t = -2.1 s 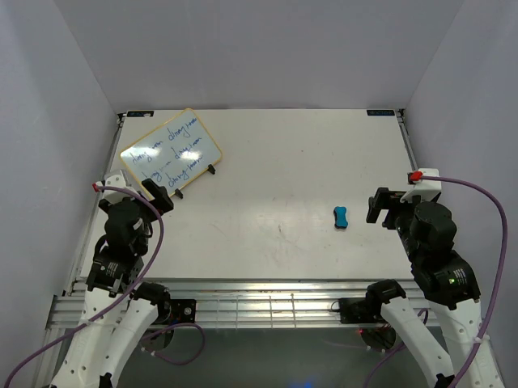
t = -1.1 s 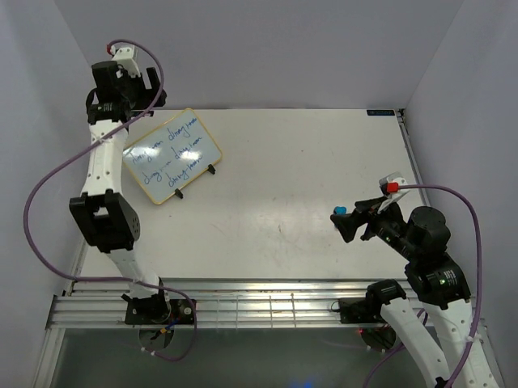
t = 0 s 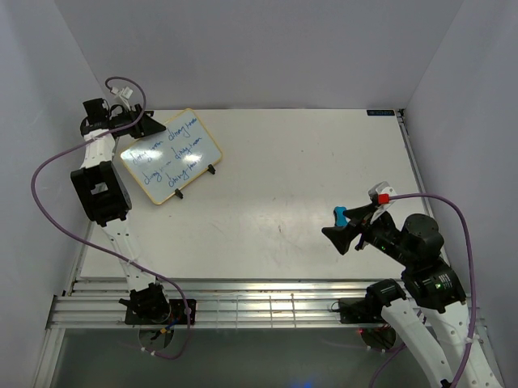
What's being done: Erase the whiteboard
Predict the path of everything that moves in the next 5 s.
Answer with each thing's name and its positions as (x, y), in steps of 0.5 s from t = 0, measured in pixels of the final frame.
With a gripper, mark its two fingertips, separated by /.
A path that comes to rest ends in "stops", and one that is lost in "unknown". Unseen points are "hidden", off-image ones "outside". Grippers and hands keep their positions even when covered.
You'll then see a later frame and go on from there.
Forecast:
yellow-framed whiteboard: (172, 156) (172, 156) (172, 156) (172, 156) (172, 156) (172, 156) (172, 156) (172, 157) (175, 150) (168, 127) (191, 140)
robot's left gripper: (160, 128)/(166, 127) (161, 128)/(164, 128) (161, 129)/(164, 129) (161, 129)/(164, 129) (160, 129)/(164, 129) (159, 130)/(164, 130) (160, 130)/(163, 130) (162, 130)/(163, 130) (167, 123)/(168, 123) (160, 98)/(161, 99) (176, 89)/(177, 89)

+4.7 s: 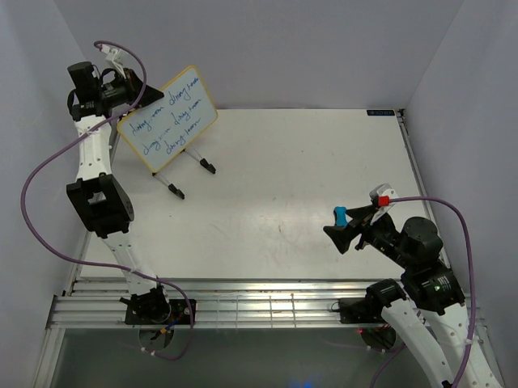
yellow-framed whiteboard: (168, 119) (206, 154) (232, 189) (235, 209) (233, 211) (234, 212) (236, 213) (236, 210) stops
robot's left gripper: (163, 92)/(164, 93) (194, 97)/(195, 97) (237, 183)/(238, 183) (229, 187)/(230, 187) (231, 188)/(233, 189) (231, 189)/(235, 191) (235, 194)/(237, 195) (238, 189)/(240, 190) stops
robot's right gripper: (324, 226)/(344, 210) (326, 218)/(349, 206) (330, 208)/(356, 205) (334, 213)/(360, 212) (335, 212)/(361, 211) (336, 210)/(363, 209) (337, 210)/(364, 209) (335, 222)/(362, 221) (331, 219)/(351, 218) (335, 217)/(347, 216) (336, 217)/(347, 216)

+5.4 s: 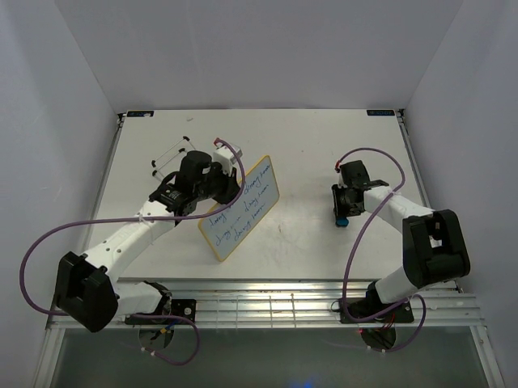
yellow-framed whiteboard: (239, 208) (248, 208) (258, 221) (258, 223) (256, 223) (254, 219) (255, 218) (255, 219) (256, 228) (257, 231) (255, 225)
blue eraser: (342, 216) (293, 206) (270, 194) (264, 197) (261, 204) (271, 191) (270, 180) (269, 170) (285, 177) (295, 181) (279, 197)
robot's left gripper: (240, 190)/(242, 191) (248, 189)/(249, 190) (257, 201)/(258, 202) (253, 203)/(254, 203) (250, 204)/(252, 205) (247, 199)/(249, 200) (247, 201)/(248, 202) (246, 201)/(247, 202) (249, 209)/(251, 210) (253, 211)/(254, 211) (246, 202)/(248, 203)
robot's right gripper: (337, 215)/(344, 214) (291, 208)/(297, 203) (268, 196)/(273, 191) (258, 193)/(264, 189) (258, 209)/(264, 206) (277, 184)/(284, 182) (257, 186)/(263, 183) (268, 171)/(273, 168) (280, 179)/(286, 176) (293, 182)/(300, 180) (296, 183)/(302, 181)

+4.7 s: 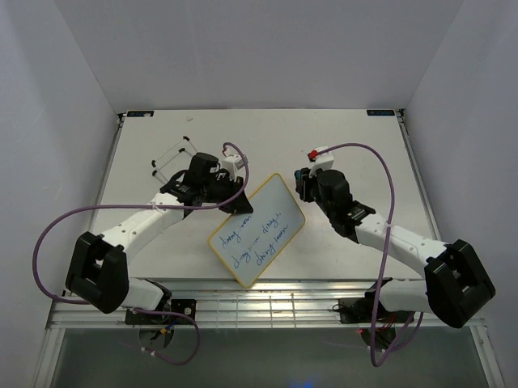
yellow-framed whiteboard: (257, 230) (253, 222) (251, 215) (248, 209) (247, 210) (248, 213) (248, 212) (248, 210) stops
blue eraser: (300, 180) (264, 208) (242, 220) (244, 203) (222, 219) (213, 231) (250, 206) (261, 200) (270, 195) (272, 198) (274, 199)
robot's left gripper: (250, 208)/(252, 208) (245, 201)/(247, 201) (244, 197)/(246, 197) (240, 191)/(242, 191) (239, 191)/(240, 191) (240, 193)/(242, 193) (240, 193)/(242, 193) (239, 192)/(240, 192) stops
robot's right gripper: (298, 181)/(305, 179) (262, 210)/(267, 205) (242, 223)/(247, 219) (244, 203)/(250, 200) (222, 219)/(227, 214) (210, 233)/(214, 227) (250, 207)/(256, 204) (237, 208)/(243, 203) (258, 192)/(264, 190) (257, 206)/(262, 203) (233, 217)/(238, 213)

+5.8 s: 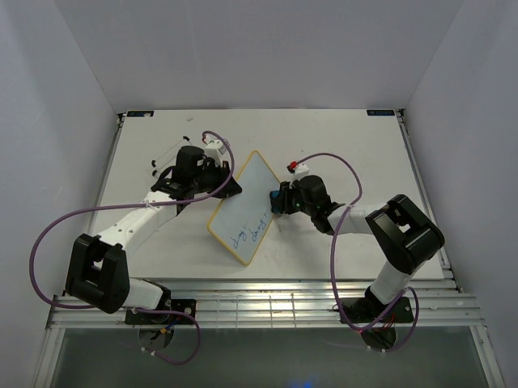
blue eraser: (276, 201) (272, 197) (263, 203) (240, 224) (254, 207) (250, 207) (235, 228) (238, 235) (231, 221) (258, 216) (258, 220)
robot's right gripper: (272, 201)/(277, 199) (257, 196)/(261, 193) (263, 202)/(268, 200) (233, 232)/(236, 227) (254, 196)/(259, 193) (233, 220)/(237, 215) (232, 230)/(236, 225) (242, 245)/(246, 240) (210, 206)/(215, 201) (264, 215)/(269, 212) (246, 228)/(251, 224)

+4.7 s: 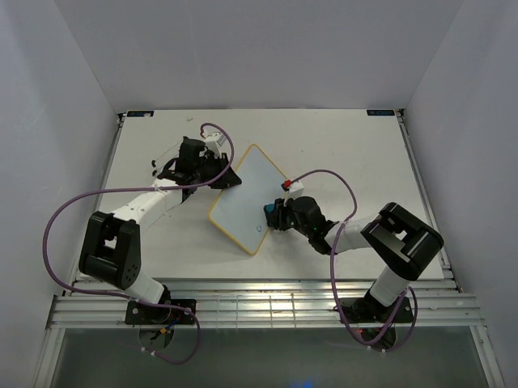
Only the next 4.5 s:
blue eraser: (270, 214) (246, 225) (264, 210) (269, 206) (273, 207) (274, 199) (274, 198) (274, 205) (270, 205) (271, 192)
robot's right gripper: (267, 215)/(272, 213) (240, 229)/(244, 226) (277, 199)/(282, 198) (252, 221)/(257, 218) (269, 211)/(273, 209) (272, 201)/(276, 199) (270, 187)/(274, 186) (271, 206)/(276, 205) (267, 204)/(272, 202) (268, 191)/(274, 190)

